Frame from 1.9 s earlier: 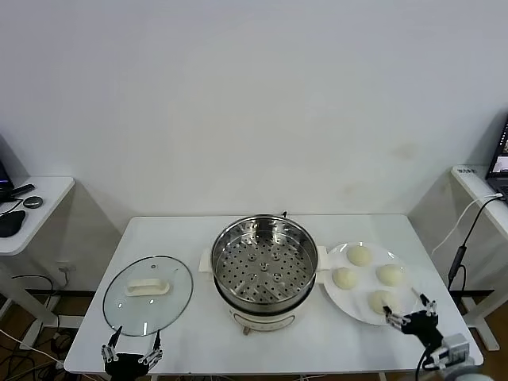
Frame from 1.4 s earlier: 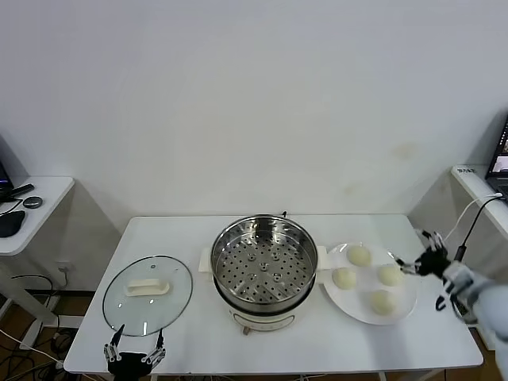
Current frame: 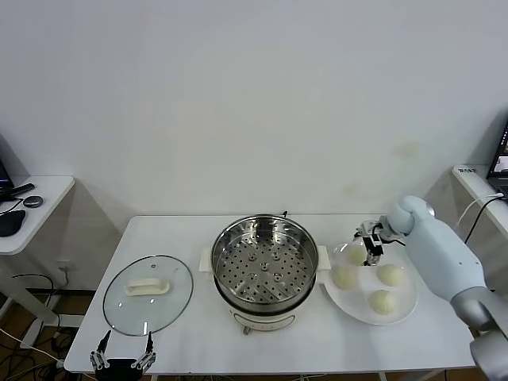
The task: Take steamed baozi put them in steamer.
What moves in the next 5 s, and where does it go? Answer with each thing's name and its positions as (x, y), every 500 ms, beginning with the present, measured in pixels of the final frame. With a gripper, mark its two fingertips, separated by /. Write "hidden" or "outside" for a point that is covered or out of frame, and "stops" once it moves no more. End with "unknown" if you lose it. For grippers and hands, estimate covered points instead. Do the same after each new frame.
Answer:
white baozi: (359, 256) (359, 256) (359, 256) (359, 255) (346, 232) (302, 198) (271, 212) (260, 230) (258, 238) stops
robot's left gripper: (110, 330)/(149, 331) (110, 330)/(150, 331) (111, 329)/(151, 330) (112, 330)/(152, 330) (116, 323)/(155, 324) (113, 318)/(152, 319) (110, 318)/(150, 318) (113, 320)/(152, 320) (112, 319)/(151, 319) (113, 318)/(152, 318) (116, 316)/(154, 315)
robot's right gripper: (353, 242)/(361, 265) (353, 244)/(361, 267) (357, 244)/(365, 268) (357, 248)/(362, 264) (345, 218)/(351, 235) (279, 189)/(293, 204) (257, 213)/(277, 221) (249, 233)/(269, 237) (248, 239)/(268, 242) (246, 232)/(273, 238) (260, 196)/(285, 216)

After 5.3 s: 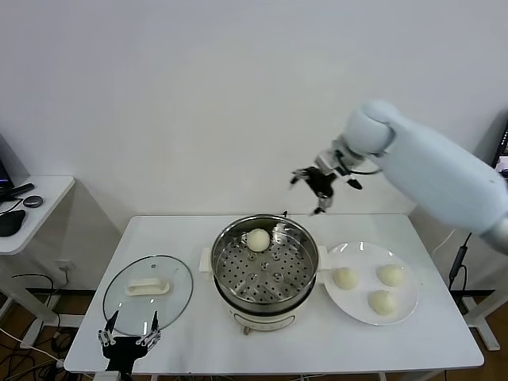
white baozi: (344, 278) (344, 278) (344, 278) (344, 278) (344, 277) (344, 276) (332, 259) (313, 231) (271, 238) (241, 255) (234, 265)
robot's left gripper: (117, 311)/(155, 311) (115, 310)/(153, 311) (115, 311)/(153, 312) (114, 313)/(152, 314) (115, 313)/(152, 314) (117, 313)/(154, 313) (120, 309)/(157, 309) (116, 302)/(154, 302) (114, 300)/(152, 299) (114, 296)/(153, 296) (113, 296)/(152, 295)
robot's right gripper: (305, 195)/(320, 222) (337, 240)/(346, 267) (342, 257)/(350, 283) (341, 263)/(347, 288) (343, 266)/(348, 291) (344, 269)/(347, 287) (342, 248)/(345, 265) (310, 219)/(315, 237) (259, 233)/(264, 251) (235, 253)/(240, 270) (231, 246)/(237, 273)

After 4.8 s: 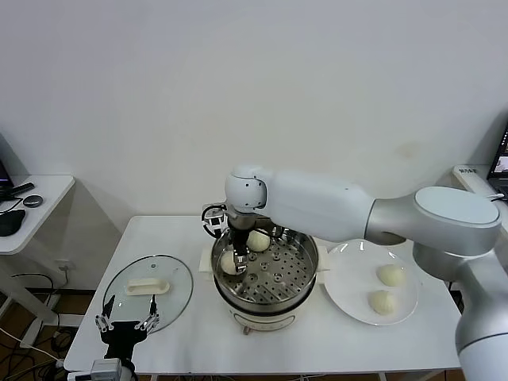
white baozi: (383, 302) (383, 302) (383, 302) (383, 302) (383, 302) (383, 302) (383, 302) (383, 301) (371, 284) (340, 243) (309, 215)
robot's left gripper: (114, 295)/(153, 294) (113, 297)/(152, 297) (112, 303)/(151, 303) (112, 308)/(151, 308) (113, 311)/(151, 310) (113, 312)/(151, 311) (115, 311)/(152, 311) (115, 312)/(153, 311) (117, 310)/(155, 310) (115, 302)/(152, 301) (115, 298)/(153, 296)
robot's right gripper: (231, 251)/(237, 276) (251, 227)/(259, 255) (340, 212)/(349, 241) (373, 253)/(387, 281) (378, 278)/(392, 306) (377, 285)/(391, 312) (378, 290)/(391, 317) (378, 293)/(388, 315) (377, 287)/(385, 305) (347, 238)/(355, 255) (287, 206)/(297, 219)

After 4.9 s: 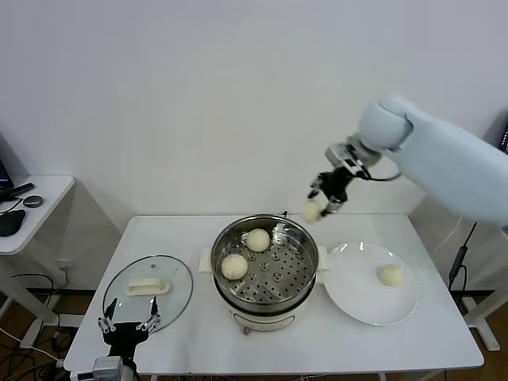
white baozi: (314, 210) (286, 235) (261, 259) (263, 283) (264, 290) stops
robot's left gripper: (116, 298)/(154, 296) (112, 297)/(150, 294) (110, 296)/(149, 294) (108, 296)/(148, 293) (110, 296)/(149, 293) (112, 295)/(150, 292) (114, 295)/(153, 293) (115, 301)/(153, 299) (114, 305)/(152, 303) (113, 307)/(151, 305) (113, 309)/(151, 307)
robot's right gripper: (300, 206)/(309, 220) (257, 227)/(271, 237) (254, 260)/(270, 262) (256, 287)/(272, 285) (254, 295)/(274, 293) (251, 273)/(286, 276) (303, 212)/(326, 238) (374, 227)/(384, 255) (393, 255)/(403, 281) (388, 260)/(398, 285) (387, 263)/(396, 287)

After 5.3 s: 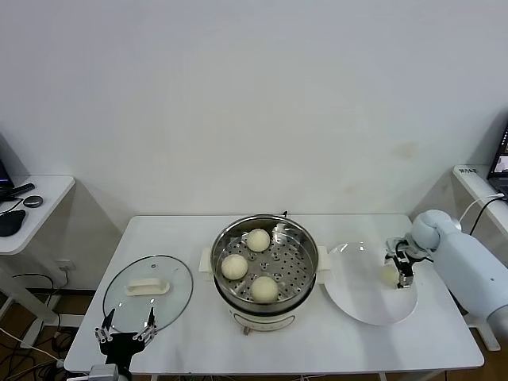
white baozi: (391, 275) (392, 273) (394, 271) (360, 234) (304, 224) (281, 242) (284, 254) (289, 259) stops
robot's left gripper: (113, 309)/(151, 307) (114, 308)/(152, 307) (118, 306)/(155, 304) (117, 297)/(155, 296) (118, 288)/(156, 288) (114, 286)/(153, 285) (115, 286)/(153, 285) (116, 286)/(154, 284) (114, 283)/(153, 281) (114, 278)/(153, 274) (107, 268)/(146, 265)
robot's right gripper: (385, 263)/(395, 288) (387, 265)/(394, 286) (391, 263)/(396, 280) (361, 227)/(365, 244) (296, 211)/(301, 229) (278, 238)/(283, 255) (284, 250)/(289, 268) (289, 247)/(293, 269) (283, 224)/(285, 252) (295, 157)/(280, 182) (357, 150)/(331, 159)

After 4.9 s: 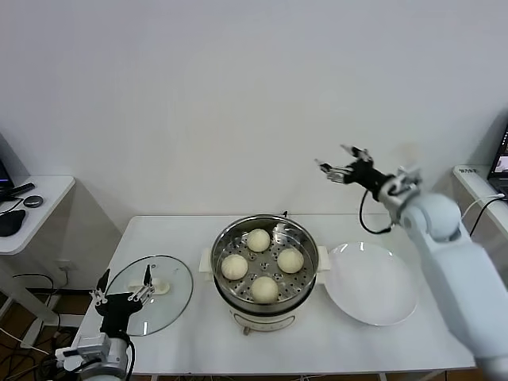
glass lid with white handle: (148, 295) (148, 295) (148, 295) (148, 295) (148, 295) (148, 295) (148, 295) (144, 291) (141, 286) (140, 279) (151, 261)
robot's left gripper: (108, 269)/(147, 265) (95, 257)/(132, 264) (126, 270)/(138, 287) (133, 278)/(137, 296) (135, 274)/(139, 291) (137, 266)/(140, 284) (137, 258)/(141, 276) (134, 259)/(140, 274) (135, 267)/(137, 272) (122, 254)/(123, 256) (111, 229)/(113, 231)
robot's right gripper: (344, 142)/(318, 155) (382, 205)/(355, 205) (393, 239)/(366, 235) (397, 252)/(370, 247) (399, 257)/(372, 252) (402, 262)/(375, 256) (405, 265)/(378, 259) (404, 264)/(376, 259) (404, 264)/(376, 259) (399, 259)/(371, 254) (398, 261)/(370, 256)

